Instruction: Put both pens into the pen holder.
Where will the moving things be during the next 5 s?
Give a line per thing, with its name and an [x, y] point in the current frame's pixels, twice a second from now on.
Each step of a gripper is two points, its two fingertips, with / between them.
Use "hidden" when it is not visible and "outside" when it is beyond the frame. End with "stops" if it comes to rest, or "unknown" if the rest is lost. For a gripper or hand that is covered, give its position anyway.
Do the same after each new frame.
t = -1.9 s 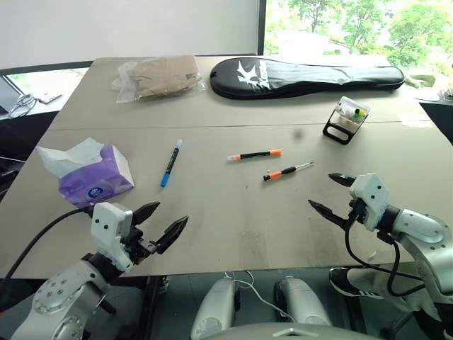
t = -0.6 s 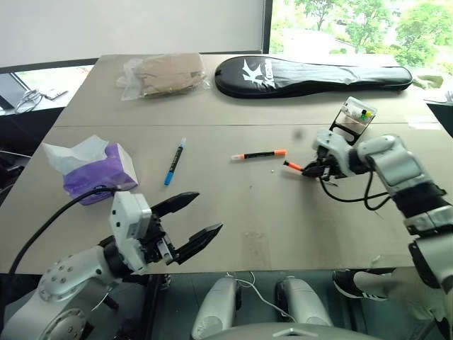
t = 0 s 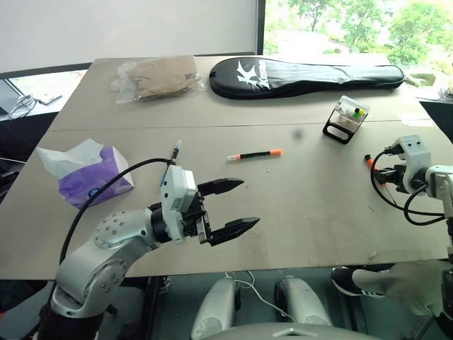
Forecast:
black pen with orange cap: [255, 155] [248, 155] [252, 155] [246, 155] [237, 154] [281, 115] [344, 55] [329, 69] [336, 76] [317, 104] [302, 122]
black pen with blue cap: [171, 163] [163, 166] [167, 164] [167, 164] [164, 165] stops
left gripper: [244, 181]/[260, 218] [201, 164]/[228, 180] [166, 184]/[197, 196] [177, 180]/[206, 189] [205, 167]/[231, 175] [221, 161]/[246, 169] [236, 152]/[261, 166] [236, 151]/[263, 169] [233, 152]/[260, 172] [228, 153]/[255, 174] [227, 151]/[254, 172]
right gripper: [374, 171]/[372, 176] [328, 147]/[310, 170] [265, 151]/[257, 167] [240, 148]/[236, 158] [229, 143]/[227, 148] [278, 103]/[275, 106] [343, 42]/[339, 44] [327, 59]/[321, 62] [334, 64]/[328, 67] [355, 69]/[333, 78] [353, 83]/[325, 98]

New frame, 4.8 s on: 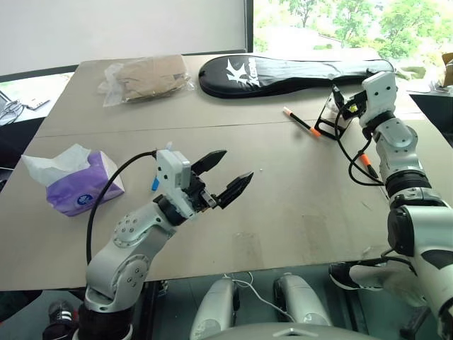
black pen with orange cap: [302, 122] [303, 122] [303, 123] [301, 131] [293, 143] [283, 148] [292, 131] [323, 84] [347, 52] [342, 67] [321, 50]
left gripper: [227, 150]/[254, 171] [227, 153]/[253, 173] [225, 155]/[252, 174] [223, 157]/[251, 175] [225, 158]/[252, 177] [226, 155]/[254, 175] [229, 152]/[257, 171] [240, 144]/[266, 166] [247, 139]/[272, 161] [241, 142]/[266, 162] [233, 142]/[260, 159]
right gripper: [367, 71]/[333, 85] [333, 101]/[312, 118] [313, 124]/[302, 138] [314, 140]/[307, 147] [309, 148]/[298, 155] [290, 137]/[277, 145] [290, 122]/[284, 127] [322, 75]/[316, 79] [348, 42]/[341, 45] [344, 54]/[337, 57] [324, 37]/[319, 39]

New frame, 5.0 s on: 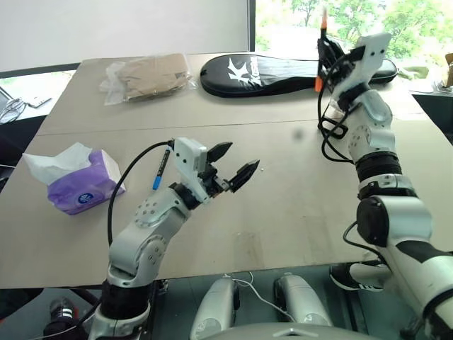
black pen with orange cap: [321, 50] [284, 79] [247, 109] [244, 130] [261, 125] [340, 79] [350, 69] hidden hidden hidden [346, 114]
black pen with blue cap: [163, 165] [165, 164] [167, 163] [164, 165] [163, 165] hidden [164, 164] [163, 165] [164, 164] [167, 163] [173, 163]
left gripper: [233, 142]/[260, 159] [241, 137]/[257, 147] [248, 132]/[254, 134] [240, 149]/[244, 153] [232, 148]/[240, 156] [219, 130]/[240, 147] [229, 135]/[249, 152] [236, 135]/[255, 154] [206, 149]/[226, 160] [156, 173]/[173, 171] [165, 176]/[172, 177]
right gripper: [324, 37]/[319, 39] [285, 68]/[280, 70] [246, 99]/[241, 102] [244, 123]/[240, 126] [263, 118]/[259, 121] [341, 74]/[337, 77] [351, 64]/[345, 67] [353, 79]/[336, 89] [338, 88]/[314, 108] [300, 113]/[282, 146] [269, 153]/[259, 186]

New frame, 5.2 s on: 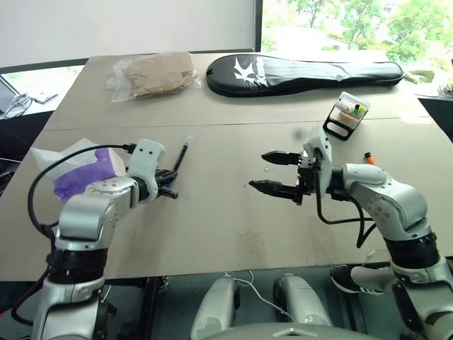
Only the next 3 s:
black pen with blue cap: [178, 162] [226, 164] [232, 164] [299, 125] [365, 86] [354, 103] hidden
left gripper: [172, 171]/[178, 174] [214, 170]/[217, 175] [216, 169]/[221, 176] [227, 155]/[235, 166] [238, 142]/[250, 157] [233, 141]/[255, 166] [212, 148]/[239, 168]
right gripper: [261, 156]/[248, 183] [219, 157]/[216, 160] [230, 149]/[227, 153] [299, 114]/[295, 118] [368, 79]/[363, 82] [362, 89]/[354, 95] [336, 92]/[314, 110]

